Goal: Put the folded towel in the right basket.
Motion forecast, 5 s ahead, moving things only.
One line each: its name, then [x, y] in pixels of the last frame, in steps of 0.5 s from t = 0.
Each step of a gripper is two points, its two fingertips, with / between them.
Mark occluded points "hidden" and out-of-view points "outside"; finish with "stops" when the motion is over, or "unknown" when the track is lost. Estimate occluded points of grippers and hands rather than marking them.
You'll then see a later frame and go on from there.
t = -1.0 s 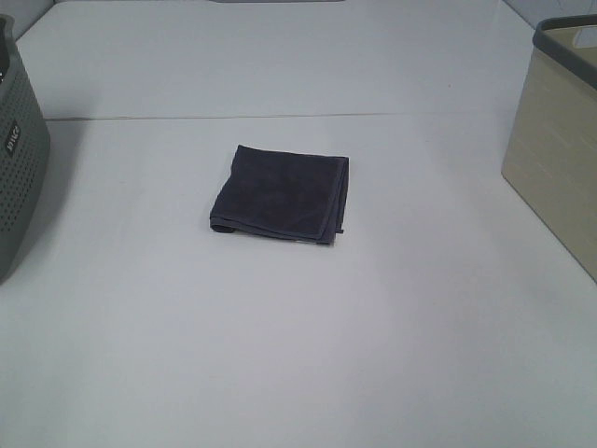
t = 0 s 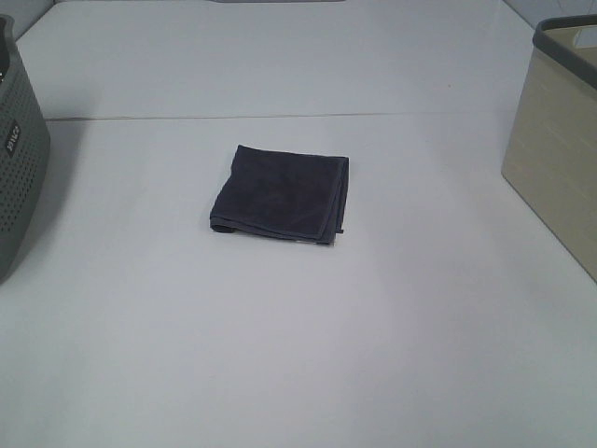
black robot gripper: outside outside outside outside outside outside outside outside [348, 153]/[400, 185] [322, 160]/[372, 191] [286, 168]/[323, 187]

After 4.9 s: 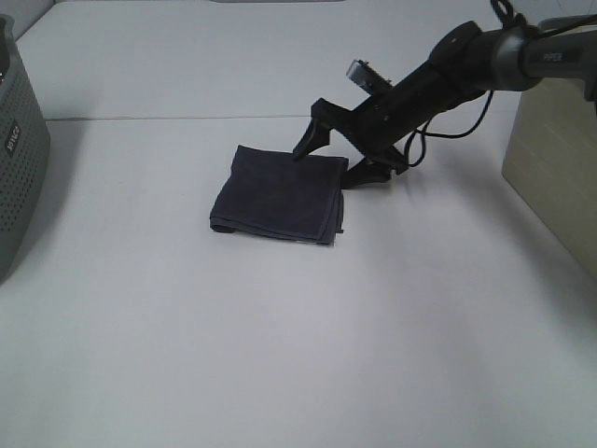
dark folded towel: [282, 194] [248, 197] [328, 163] hidden hidden hidden hidden hidden hidden hidden hidden
black robot gripper: [294, 160]/[341, 186] [268, 184]/[281, 185] [319, 124]/[327, 125] outside outside outside outside outside outside outside outside

